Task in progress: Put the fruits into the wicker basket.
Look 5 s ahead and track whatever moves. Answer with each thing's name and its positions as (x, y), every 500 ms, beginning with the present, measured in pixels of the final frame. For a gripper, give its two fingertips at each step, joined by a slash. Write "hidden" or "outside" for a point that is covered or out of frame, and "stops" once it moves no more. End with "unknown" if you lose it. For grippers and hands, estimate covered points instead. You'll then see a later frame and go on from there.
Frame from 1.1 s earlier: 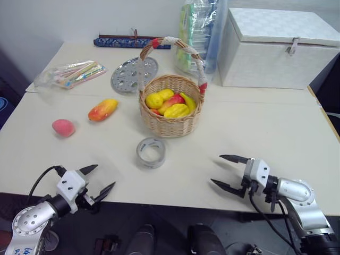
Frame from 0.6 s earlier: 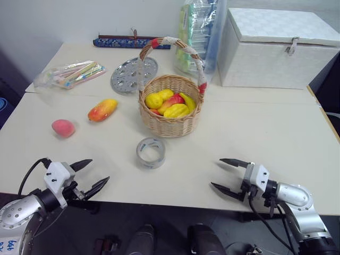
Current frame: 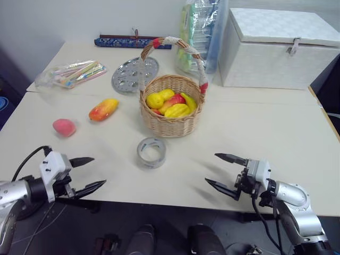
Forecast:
clear tape roll: (151, 153) (150, 153) (114, 152) (42, 156) (1, 168) (0, 170) hidden hidden (0, 170) (0, 174) (0, 176)
pink peach: (63, 127) (63, 128) (59, 130) (56, 132) (54, 132) (52, 133) (56, 131) (64, 125) (160, 96) (152, 113) (149, 113)
red-yellow mango: (103, 109) (102, 110) (99, 111) (96, 112) (95, 112) (93, 113) (93, 113) (94, 112) hidden (89, 113) (87, 114)
wicker basket: (172, 96) (171, 95) (168, 96) (165, 96) (164, 96) (162, 96) (162, 95) (164, 94) (161, 94) (158, 95) (156, 95)
left gripper: (95, 159)/(107, 180) (144, 151)/(145, 173) (123, 155)/(124, 162) (52, 154)/(56, 161) (7, 154)/(12, 172) (25, 121)/(47, 127) (41, 119)/(58, 127) (68, 115)/(77, 125) (159, 85)/(172, 103) (144, 86)/(158, 108) (103, 99)/(119, 115)
right gripper: (214, 154)/(204, 178) (209, 140)/(200, 170) (205, 146)/(197, 175) (193, 137)/(185, 168) (185, 123)/(175, 155) (186, 116)/(176, 148) (190, 112)/(178, 143) (198, 110)/(184, 139) (232, 101)/(210, 124) (224, 105)/(204, 128) (216, 103)/(198, 128)

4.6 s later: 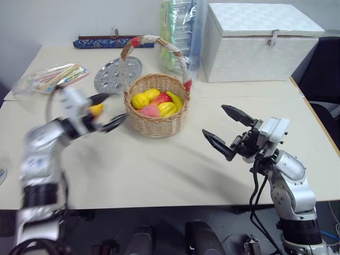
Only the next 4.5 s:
clear tape roll: (0, 175) (0, 176) (0, 178) (0, 177) (0, 179) (0, 180) hidden hidden (0, 182) hidden
pink peach: (149, 113) (149, 114) (148, 114) (150, 114) (148, 114) (147, 114) (151, 115) (163, 115) (225, 97) (236, 98)
red-yellow mango: (88, 114) (87, 114) (85, 115) (95, 115) (137, 106) (166, 101) (177, 105) (193, 113) (253, 108) (264, 109)
wicker basket: (156, 95) (156, 95) (155, 96) (156, 96) (155, 96) (153, 95) (159, 96) (178, 97) (248, 89) (260, 89)
left gripper: (111, 94)/(128, 114) (101, 100)/(117, 115) (90, 107)/(106, 117) (92, 109)/(108, 116) (125, 96)/(141, 108) (124, 93)/(139, 110) (102, 102)/(113, 121) (123, 107)/(132, 127) (139, 104)/(146, 125) (131, 121)/(138, 141)
right gripper: (221, 105)/(202, 129) (215, 103)/(197, 128) (210, 100)/(191, 127) (209, 95)/(190, 121) (219, 85)/(199, 105) (209, 75)/(193, 92) (189, 74)/(182, 89) (198, 87)/(196, 91) (273, 81)/(267, 84) (301, 109)/(283, 123)

